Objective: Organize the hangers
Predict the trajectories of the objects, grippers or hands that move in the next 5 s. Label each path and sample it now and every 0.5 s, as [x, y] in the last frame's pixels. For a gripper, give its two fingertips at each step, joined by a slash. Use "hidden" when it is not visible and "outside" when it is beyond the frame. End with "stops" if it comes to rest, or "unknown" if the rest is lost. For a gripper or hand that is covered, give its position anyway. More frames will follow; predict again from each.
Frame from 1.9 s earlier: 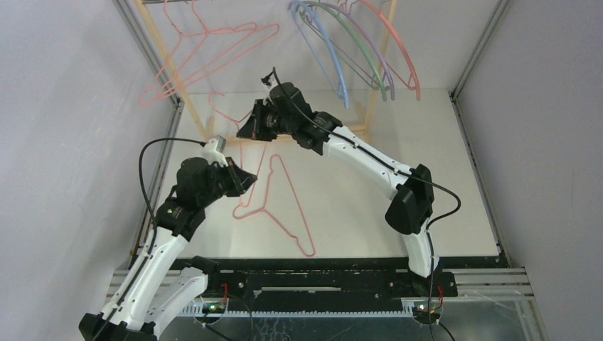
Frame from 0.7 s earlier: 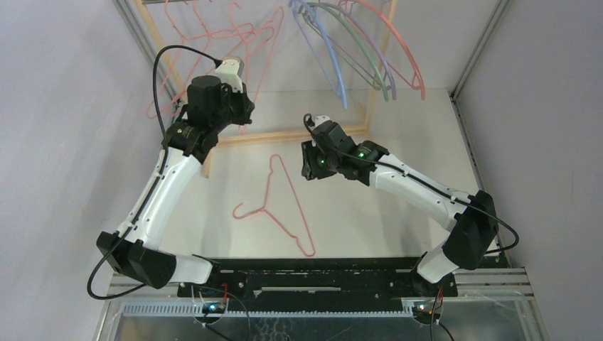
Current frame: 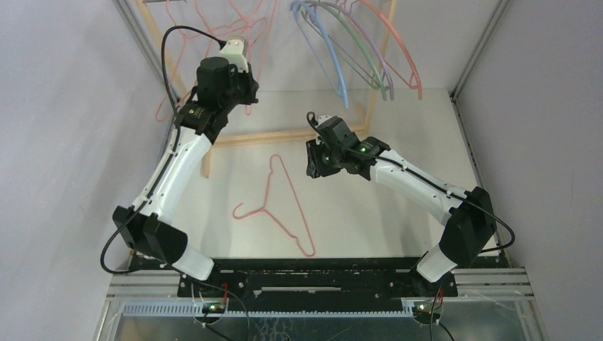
pink wire hanger: [255, 41] [245, 46] [242, 50] stops
pink wire hanger: [278, 207] [278, 207] [278, 207] [278, 207] [279, 202] [279, 199] [280, 198] [279, 197] [280, 183] [261, 165] [254, 166]
robot's left gripper: [257, 84]/[257, 84] [248, 90]/[258, 89] [215, 99]/[245, 96] [206, 145]/[236, 144] [207, 168]/[236, 167] [208, 174]/[237, 172] [209, 179]/[237, 175] [209, 185]/[232, 181] [222, 193]/[240, 192] [241, 210]/[257, 208] [249, 198]/[265, 195]
robot's right gripper: [309, 172]/[318, 170] [313, 172]/[322, 169] [293, 206]/[301, 200] [286, 242]/[293, 235] [289, 234]/[296, 228] [281, 225]/[289, 218] [290, 224]/[294, 219] [286, 220]/[286, 220] [279, 199]/[279, 199] [256, 178]/[256, 178] [248, 180]/[248, 180]

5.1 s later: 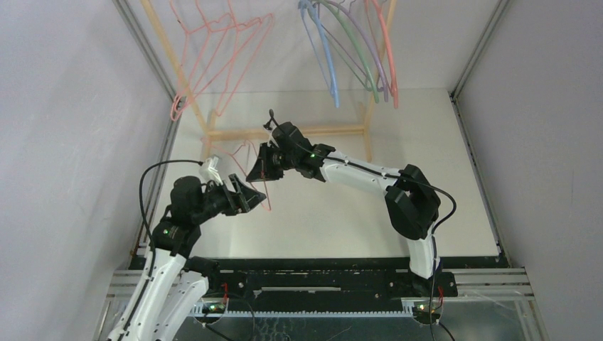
pink wire hanger: [242, 53] [242, 49] [244, 52] [247, 49] [244, 52] [250, 53] [254, 54] [242, 52] [244, 51] [239, 48] [236, 48]
pink wire hanger: [253, 167] [246, 165] [247, 164] [261, 161] [288, 165] [299, 128] [307, 107] [321, 119] [305, 114] [281, 69] [268, 43]
robot's left gripper: [249, 197]/[265, 195] [251, 201]/[265, 197] [258, 196]/[258, 196] [251, 200]/[251, 200] [276, 210]/[276, 210] [286, 170]/[286, 170] [298, 146]/[298, 146] [315, 163]/[315, 163] [300, 163]/[300, 163] [279, 130]/[279, 130] [274, 97]/[274, 97]
robot's right gripper: [248, 180]/[248, 180] [242, 179]/[242, 179] [241, 181]/[241, 181] [268, 178]/[280, 177] [302, 174]/[316, 173] [328, 165]/[342, 164] [344, 157]/[358, 158] [348, 165]/[362, 165] [346, 170]/[358, 170] [348, 169]/[361, 168] [353, 165]/[365, 166]

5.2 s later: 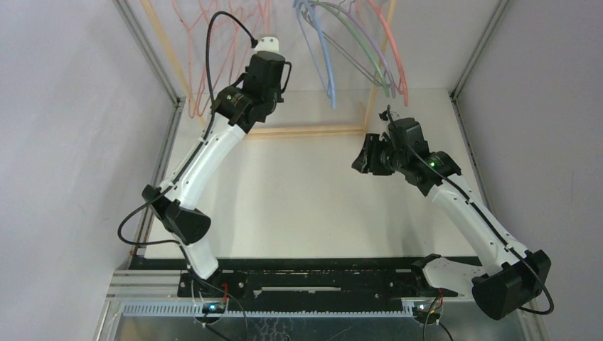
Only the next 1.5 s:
pink wire hanger: [265, 36] [271, 33] [274, 37] [275, 45]
robot's left gripper: [268, 88]/[268, 88] [272, 83]/[272, 83] [270, 90]/[272, 90] [244, 119]/[274, 118]

